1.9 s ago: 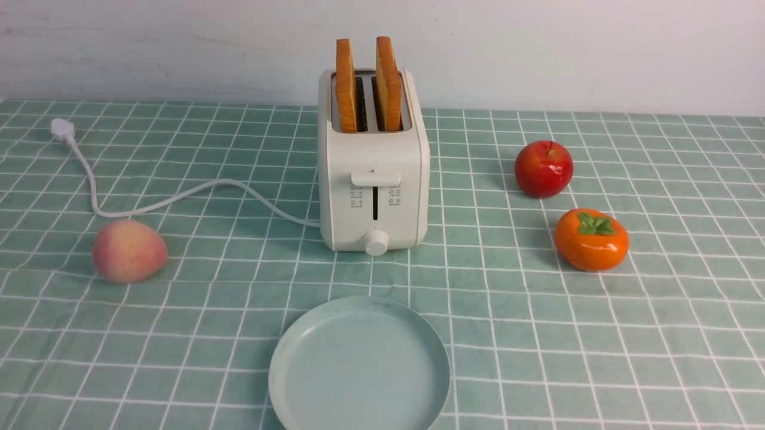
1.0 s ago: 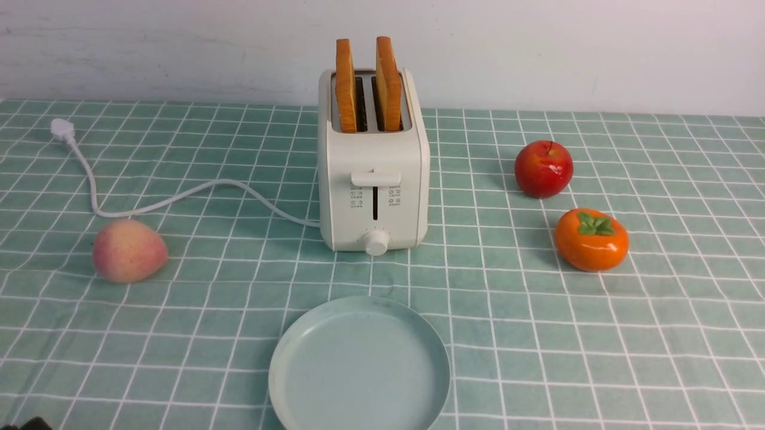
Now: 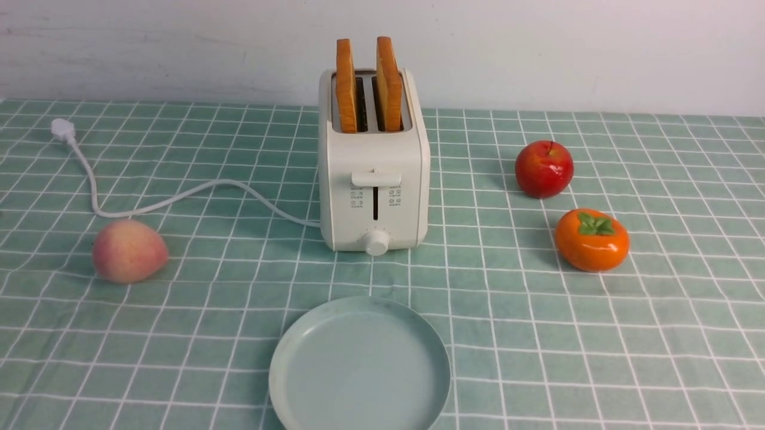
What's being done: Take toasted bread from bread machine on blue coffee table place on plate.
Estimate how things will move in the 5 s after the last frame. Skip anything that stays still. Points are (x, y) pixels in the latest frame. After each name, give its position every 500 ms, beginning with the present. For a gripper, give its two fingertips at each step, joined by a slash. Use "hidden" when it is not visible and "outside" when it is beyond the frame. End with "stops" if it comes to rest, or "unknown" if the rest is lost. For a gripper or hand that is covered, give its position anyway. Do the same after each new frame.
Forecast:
toasted bread slice: (345, 93) (345, 93) (345, 93) (345, 88) (337, 88) (316, 179) (386, 361) (378, 365) (374, 368) stops
robot's left gripper: outside (207, 232)/(207, 232) (314, 84)/(320, 83) (320, 86)/(363, 77) (323, 13)/(329, 12) (286, 125)/(294, 124) (350, 324)/(356, 321) (304, 338)/(333, 334) (248, 272)/(248, 272) (163, 293)/(163, 293) (107, 332)/(107, 332)
robot's right gripper: outside outside outside outside outside outside outside outside (757, 190)/(764, 192) (503, 51)/(523, 51) (381, 86)/(422, 79)

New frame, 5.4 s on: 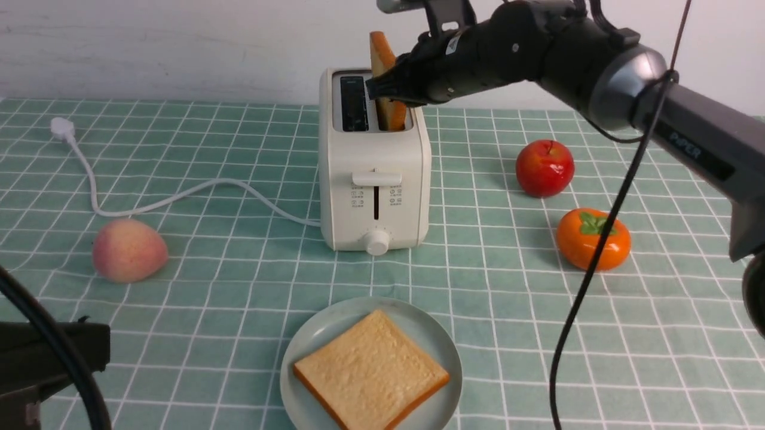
toasted bread slice: (387, 86) (377, 193) (367, 300) (369, 368) (378, 373) stops
robot's left gripper: (101, 343)/(101, 343) (87, 340)/(87, 340) (86, 341)/(86, 341) (86, 342)/(86, 342) (106, 388)/(106, 388) (118, 354)/(118, 354) (115, 367)/(115, 367) outside outside outside outside
robot's right gripper: (392, 85)/(401, 83) (482, 14)/(492, 11) (384, 308)/(390, 306) (381, 324)/(400, 320) (528, 171)/(564, 159) outside outside outside outside outside outside

